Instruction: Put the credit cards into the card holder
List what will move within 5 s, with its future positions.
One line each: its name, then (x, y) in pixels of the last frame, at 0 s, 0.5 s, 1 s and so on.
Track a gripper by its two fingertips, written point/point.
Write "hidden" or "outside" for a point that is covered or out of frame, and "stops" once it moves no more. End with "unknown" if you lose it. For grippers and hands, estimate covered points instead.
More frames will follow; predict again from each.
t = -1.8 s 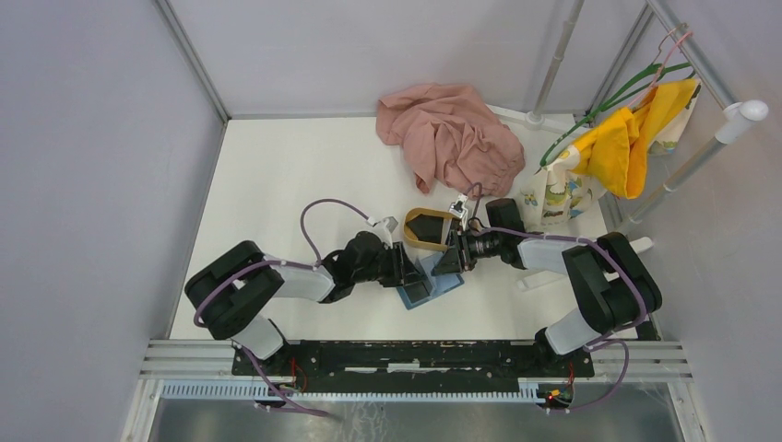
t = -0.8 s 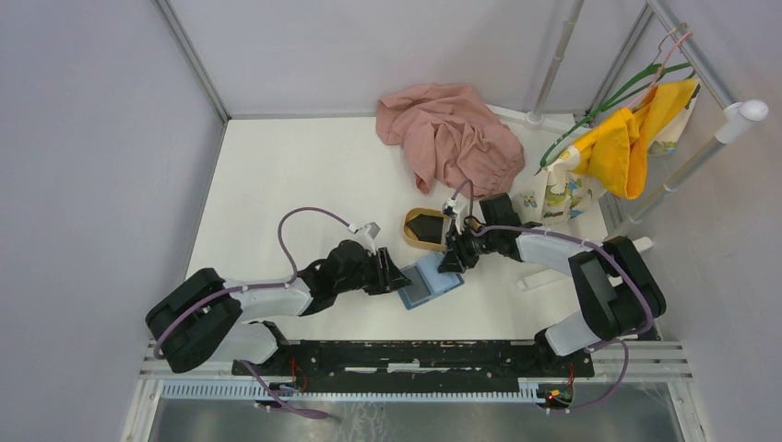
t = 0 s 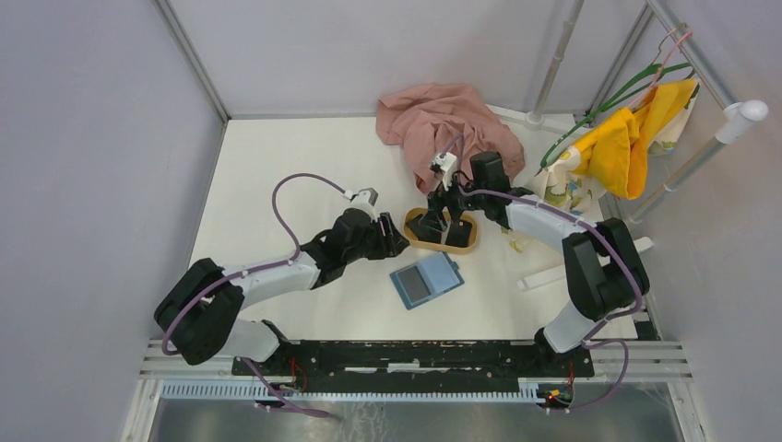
robot's left gripper: (391, 243)/(407, 241) (401, 235)/(414, 233) (409, 237)/(416, 236) (412, 236)/(418, 236) stops
robot's right gripper: (421, 221)/(432, 203) (427, 225)/(442, 218) (427, 224)/(444, 222) (426, 225)/(437, 224) (426, 219)/(431, 219) (423, 228)/(429, 228) (431, 227)/(437, 226) (425, 231)/(432, 232) (436, 230)/(436, 230) (438, 227)/(440, 227) (442, 223)/(444, 224)

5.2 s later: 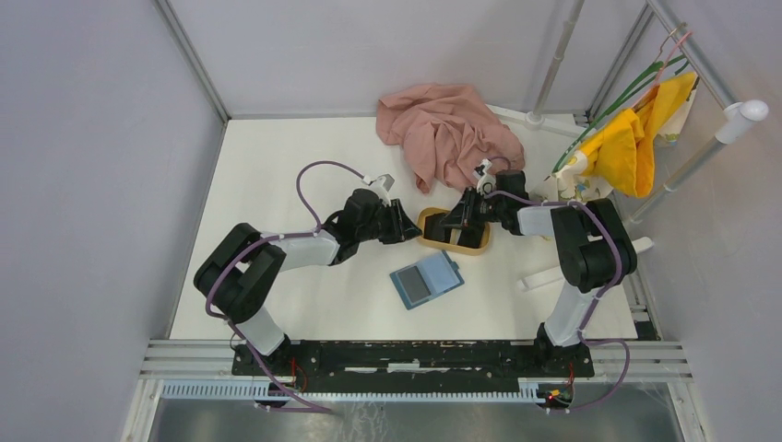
black credit card: (441, 226) (441, 226) (441, 226) (443, 224) (447, 220) (452, 215) (449, 231) (440, 259) (435, 269) stops
robot's left gripper: (415, 233)/(421, 232) (416, 235)/(422, 235) (416, 233)/(422, 233) (415, 235)/(421, 235) (415, 235)/(421, 234) (413, 235)/(419, 234) (381, 228)/(390, 229) (364, 249)/(380, 249) (379, 291)/(394, 291) (385, 288)/(401, 287) (391, 284)/(406, 283)
robot's right gripper: (441, 223)/(443, 224) (432, 227)/(433, 227) (436, 223)/(437, 223) (438, 221)/(439, 222) (444, 220)/(445, 220) (451, 214)/(451, 214) (461, 203)/(461, 203) (439, 258)/(439, 258) (437, 266)/(437, 266) stops

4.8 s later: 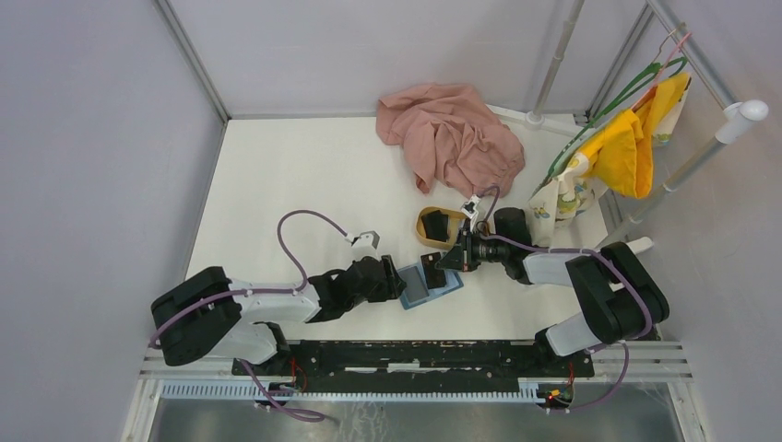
black credit card: (433, 271) (433, 272) (434, 270) (436, 273) (435, 278) (432, 283) (429, 285) (429, 287) hidden hidden hidden
robot's left gripper: (388, 285)/(404, 283) (395, 282)/(407, 281) (398, 281)/(408, 280) (398, 281)/(408, 280) (399, 281)/(407, 280) (400, 281)/(407, 281) (402, 281)/(409, 280) (405, 286)/(413, 286) (445, 292)/(448, 292) (446, 291)/(449, 292) (433, 288)/(441, 288)
robot's right gripper: (436, 265)/(436, 265) (435, 267)/(435, 267) (436, 263)/(436, 263) (441, 267)/(441, 267) (438, 275)/(438, 275) (434, 277)/(434, 277) (428, 281)/(429, 281) stops

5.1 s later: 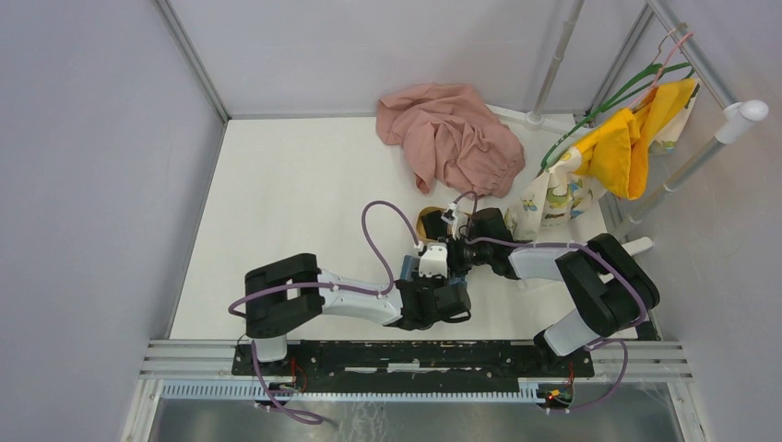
blue card holder: (435, 278) (434, 278) (434, 278) (431, 277) (434, 276) (439, 276) (429, 279) (418, 282) (418, 282) (415, 278) (410, 281)
black credit card: hidden hidden (422, 275) (418, 274) (418, 275) (423, 274) (414, 276) (405, 279) (404, 280) (401, 276) (396, 281)
robot's left gripper: (432, 287)/(442, 287) (423, 283)/(438, 286) (395, 274)/(405, 274) (401, 273)/(411, 273) (404, 277)/(410, 277) (416, 273)/(416, 273) (405, 273)/(405, 273) (395, 275)/(395, 275) (396, 275)/(396, 275) (385, 278)/(385, 278) (379, 284)/(379, 284)
robot's right gripper: (424, 277)/(432, 274) (428, 281)/(435, 271) (434, 277)/(437, 272) (428, 275)/(429, 274) (428, 275)/(428, 275) (428, 279)/(429, 277) (435, 276)/(435, 262) (453, 299)/(448, 279) (444, 295)/(441, 283) (446, 277)/(446, 277) (450, 268)/(451, 263)

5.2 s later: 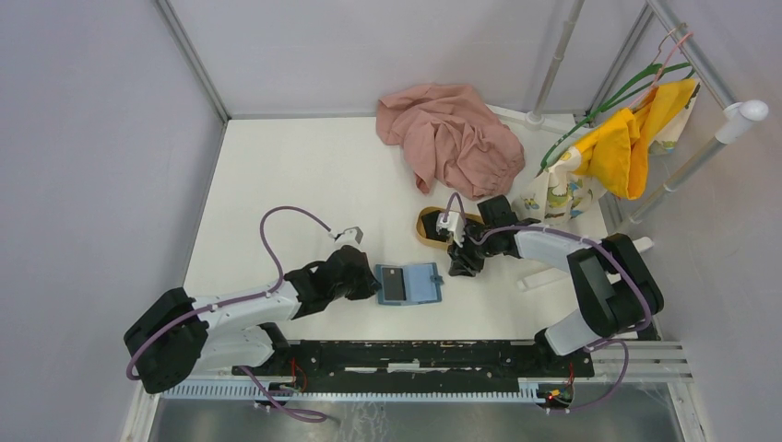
blue card holder: (408, 283) (414, 283) (416, 283) (422, 281) (429, 281) stops
robot's left gripper: (379, 285)/(379, 285) (387, 280)/(387, 280) (389, 281)/(389, 281) (407, 278)/(407, 278) (427, 278)/(437, 278) (425, 266)/(426, 266) (423, 270)/(423, 270) (427, 271)/(427, 271) (428, 273)/(428, 273) stops
robot's right gripper: (449, 273)/(450, 264) (440, 299)/(437, 268) (439, 280)/(439, 274) (436, 270)/(436, 270) (438, 264)/(438, 264) (439, 264)/(439, 264) (439, 264)/(439, 264) (435, 271)/(436, 264) (438, 294)/(432, 273) (432, 306)/(427, 295) (451, 293)/(450, 291)

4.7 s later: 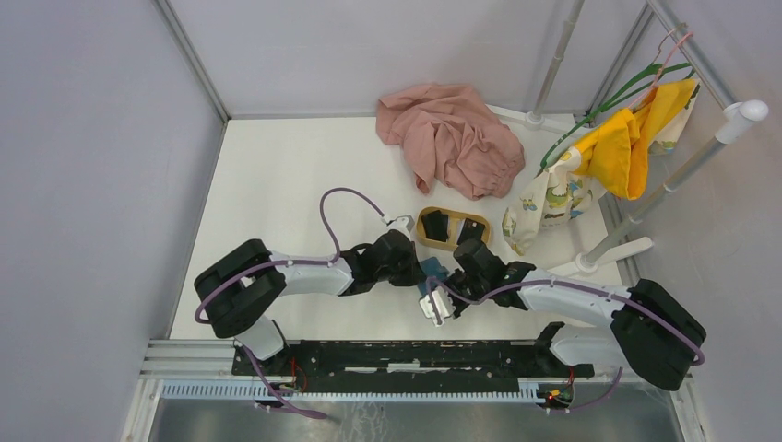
robot's left gripper: (425, 277)/(425, 277) (424, 276)/(424, 276) (404, 257)/(419, 262) (411, 264)/(422, 268) (420, 291)/(427, 293) (414, 281)/(420, 282) (437, 284)/(437, 284) stops
robot's right gripper: (437, 299)/(433, 292) (454, 291)/(453, 288) (450, 302)/(447, 295) (449, 304)/(446, 296) (454, 294)/(447, 267) (449, 284)/(447, 269) (447, 279)/(446, 271) (446, 276)/(446, 272) (445, 273)/(445, 273) (447, 282)/(447, 282) (446, 283)/(446, 283)

